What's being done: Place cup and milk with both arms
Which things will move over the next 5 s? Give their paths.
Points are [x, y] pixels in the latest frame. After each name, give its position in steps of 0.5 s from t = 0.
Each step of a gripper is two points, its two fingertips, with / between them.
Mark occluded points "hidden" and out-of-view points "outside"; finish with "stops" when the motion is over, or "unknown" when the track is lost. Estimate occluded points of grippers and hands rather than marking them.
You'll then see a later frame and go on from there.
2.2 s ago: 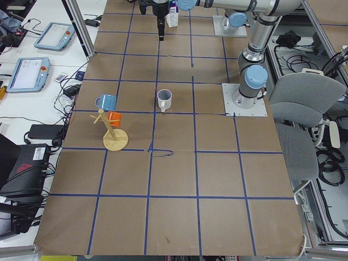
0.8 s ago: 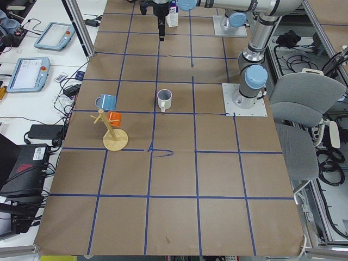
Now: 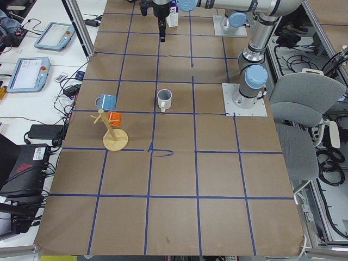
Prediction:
white mug: [165, 100] [165, 100] [165, 100] [165, 100] [165, 100] [165, 100] [166, 100] [165, 94] [162, 83] [159, 72] [155, 64]
robot's left gripper: [163, 42]/[162, 32] [164, 43]/[163, 32] [166, 48]/[166, 38] [169, 65]/[168, 55] [168, 84]/[168, 74] [167, 93]/[167, 83] [167, 94]/[167, 90] [166, 93]/[166, 92] [161, 87]/[161, 86] [159, 67]/[159, 67] [153, 51]/[153, 51]
robot's right gripper: outside outside outside outside outside outside outside [172, 5]/outside [176, 7]/[175, 1] [174, 7]/[173, 1] [172, 6]/[171, 1]

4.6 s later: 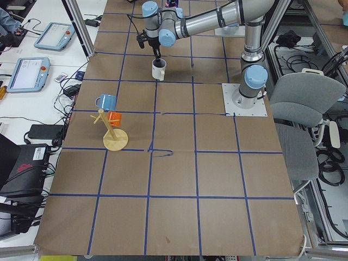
white mug: [159, 69] [154, 62] [148, 55] [144, 50] stops
blue and white milk carton: [172, 13] [170, 12] [169, 11] [167, 10] [161, 11] [156, 11] [148, 20] [142, 29] [142, 31] [142, 33] [142, 34]
robot's left gripper: [158, 62]/[158, 62] [151, 50]/[151, 49] [141, 44]/[141, 44] [144, 44]/[143, 43] [146, 41]/[145, 38] [144, 39]/[141, 30] [148, 33]/[147, 23] [158, 43]/[156, 32] [161, 47]/[161, 36] stops
robot's right gripper: [173, 7]/[173, 1] [172, 6]/[171, 2] [170, 5]/[170, 2] outside outside [155, 2]/outside [145, 11]/[145, 8] [142, 21]/[143, 18] [141, 25]/[143, 22] [142, 27]/[143, 25] [142, 29]/[144, 25]

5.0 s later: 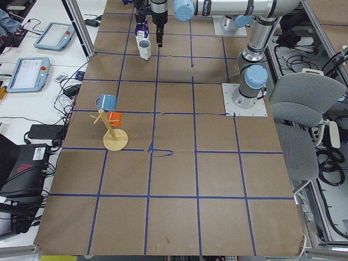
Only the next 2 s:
robot's right gripper: [142, 29]/[144, 24] [140, 21]/[144, 15] outside outside outside

